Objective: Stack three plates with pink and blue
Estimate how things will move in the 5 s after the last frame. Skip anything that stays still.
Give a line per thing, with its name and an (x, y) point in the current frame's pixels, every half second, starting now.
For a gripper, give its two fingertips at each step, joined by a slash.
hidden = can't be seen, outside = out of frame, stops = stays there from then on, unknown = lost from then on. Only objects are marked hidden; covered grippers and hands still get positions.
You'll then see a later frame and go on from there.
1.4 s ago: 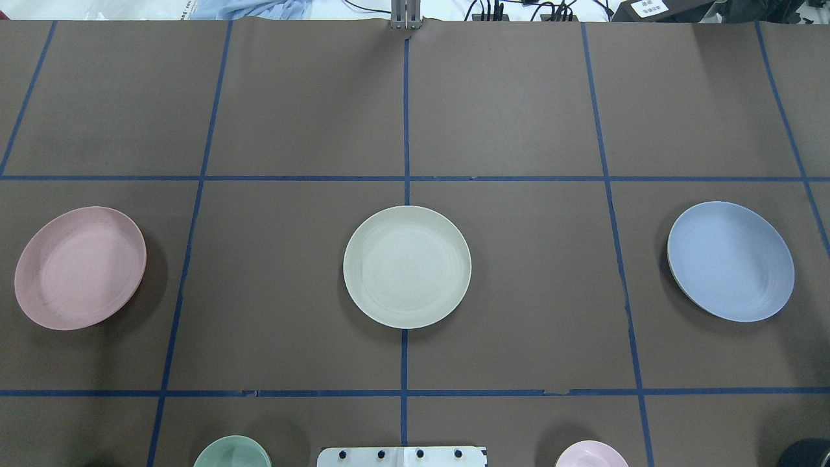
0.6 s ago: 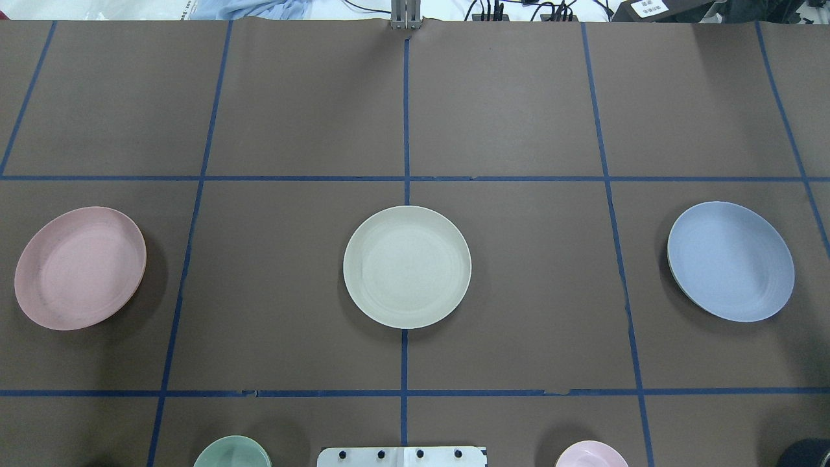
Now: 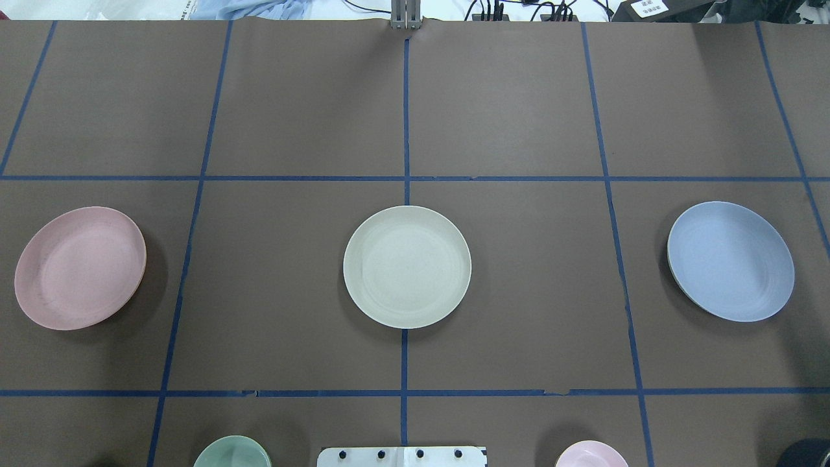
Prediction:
pink plate: (80, 267) (80, 267) (80, 267) (82, 267) (97, 269) (117, 262) (174, 215) (246, 212) (372, 252) (408, 264) (409, 264)
robot's left gripper: outside outside outside/(19, 226) (25, 244)/(59, 254) (50, 249)/(53, 250) (68, 238)/(69, 239) (133, 188)/(135, 188) (273, 209)/(275, 208) (341, 247)/(344, 247) (333, 250)/(356, 249) (244, 198)/(286, 212)
robot's right gripper: outside outside outside outside outside outside outside outside outside outside (792, 195)/outside

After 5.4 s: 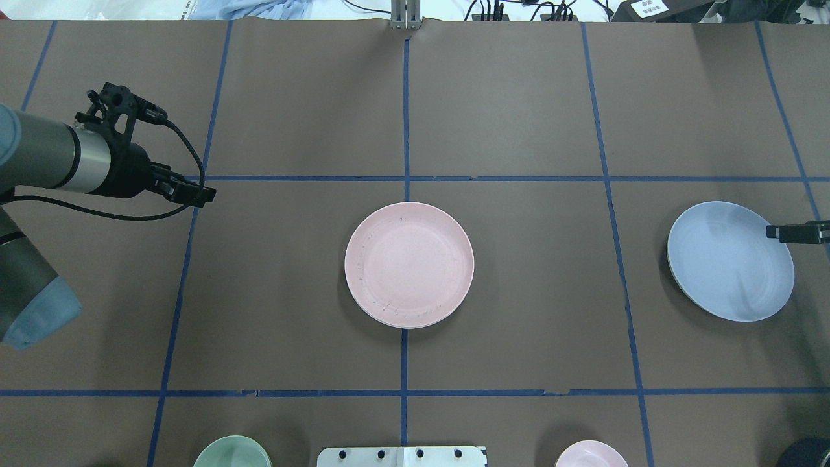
blue plate: (730, 261) (728, 264) (725, 268) (696, 251) (625, 214) (510, 218) (431, 248) (409, 261) stops
robot's left gripper: (174, 175)/(214, 196) (166, 172)/(207, 194) (166, 173)/(207, 194) (168, 174)/(210, 194) (169, 175)/(211, 193) (170, 176)/(212, 193) (170, 177)/(212, 194) (169, 177)/(211, 194) (168, 177)/(210, 194) (138, 162)/(179, 184) outside/(28, 154)
robot's right gripper: (769, 233)/(811, 228) (778, 253)/(806, 250) (773, 262)/(785, 260) (751, 245)/(754, 244) (684, 203)/(687, 203) (568, 214)/(570, 214) (486, 248)/(488, 249) (463, 254)/(467, 255) (465, 226)/(506, 231) (549, 170)/(602, 166) (698, 151)/(748, 137)

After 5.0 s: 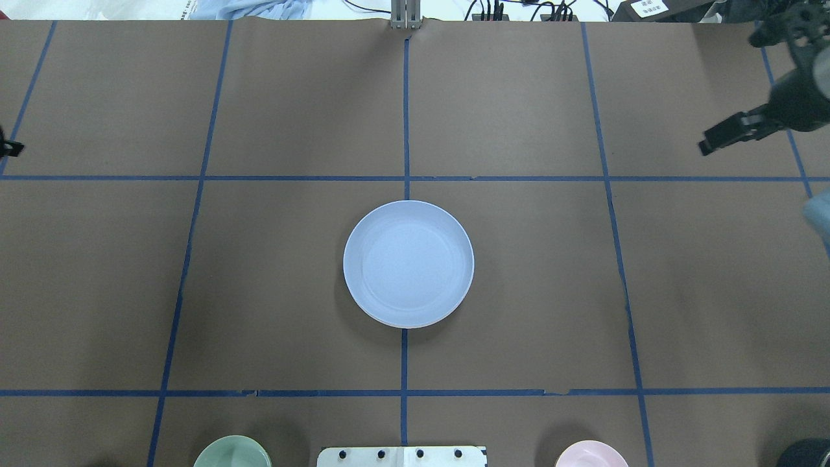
robot's left gripper: outside/(28, 154) outside outside outside outside outside stops
robot's right gripper: (698, 151)/(748, 137) outside outside outside outside stops

